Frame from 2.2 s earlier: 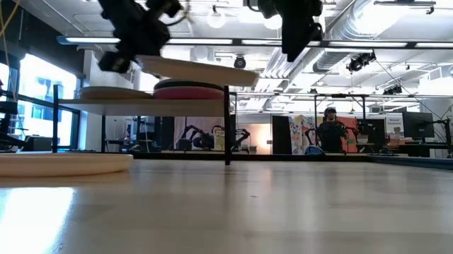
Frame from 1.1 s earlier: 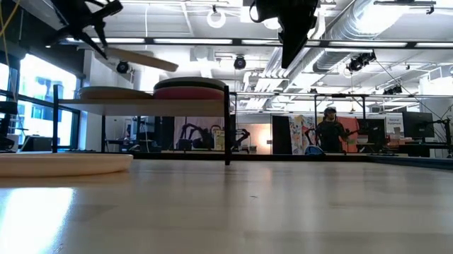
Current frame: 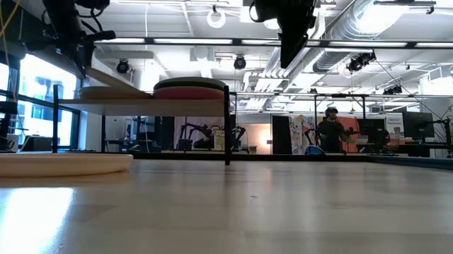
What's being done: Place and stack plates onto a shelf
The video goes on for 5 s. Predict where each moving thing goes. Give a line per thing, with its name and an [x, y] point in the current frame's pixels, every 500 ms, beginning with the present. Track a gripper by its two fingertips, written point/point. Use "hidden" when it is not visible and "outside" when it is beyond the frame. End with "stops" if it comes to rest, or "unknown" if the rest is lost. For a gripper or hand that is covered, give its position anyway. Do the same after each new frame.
robot's left gripper: [87, 76]/[89, 76] [91, 82]/[93, 82] [93, 83]/[104, 80] [91, 81]/[103, 78] [95, 86]/[106, 83] [97, 61]/[105, 56] [62, 85]/[72, 81] [58, 122]/[68, 118] [61, 140]/[69, 138] [50, 154]/[57, 154] [56, 160]/[63, 160]

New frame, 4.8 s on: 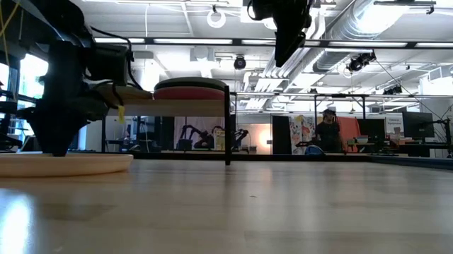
peach plate: [57, 164] [68, 164] [80, 153] [97, 100] [108, 67] [115, 48] [113, 64] [122, 80] [121, 82] [119, 85] [118, 87]
robot's left gripper: [52, 158]/[59, 158] [54, 163]/[59, 163] [54, 159]/[54, 159] [74, 115]/[74, 115] [74, 66]/[74, 66] [74, 49]/[75, 49] [74, 58]/[75, 58] [86, 71]/[86, 71] [83, 75]/[84, 75] [88, 76]/[93, 76] [86, 72]/[94, 72]

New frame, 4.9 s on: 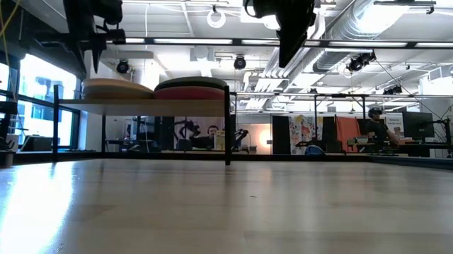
robot's left gripper: [88, 74]/[96, 73] [87, 74]/[94, 74] [87, 81]/[95, 81] [83, 74]/[90, 73] [100, 51]/[105, 49] [105, 41]/[108, 37] [128, 46]/[128, 41] [135, 65]/[135, 60] [135, 75]/[133, 71] [135, 81]/[133, 78] [134, 87]/[134, 83]
robot's right gripper: [282, 62]/[282, 67] [282, 62]/[282, 67] [282, 62]/[282, 67] [282, 62]/[282, 67] [263, 37]/[263, 44] [272, 52]/[275, 58] [294, 56]/[297, 62] [322, 66]/[324, 73] [335, 93]/[335, 97] [340, 108]/[340, 112] [341, 110]/[341, 114]

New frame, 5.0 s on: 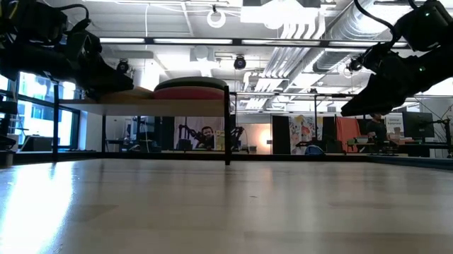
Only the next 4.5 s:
robot's left gripper: [134, 87]/[134, 83] [134, 83]/[133, 79] [125, 50]/[122, 45] [108, 22]/[101, 15] stops
robot's right gripper: [341, 110]/[341, 114] [341, 111]/[341, 114] [342, 87]/[341, 92] [347, 63]/[346, 69] [343, 75]/[341, 81] stops

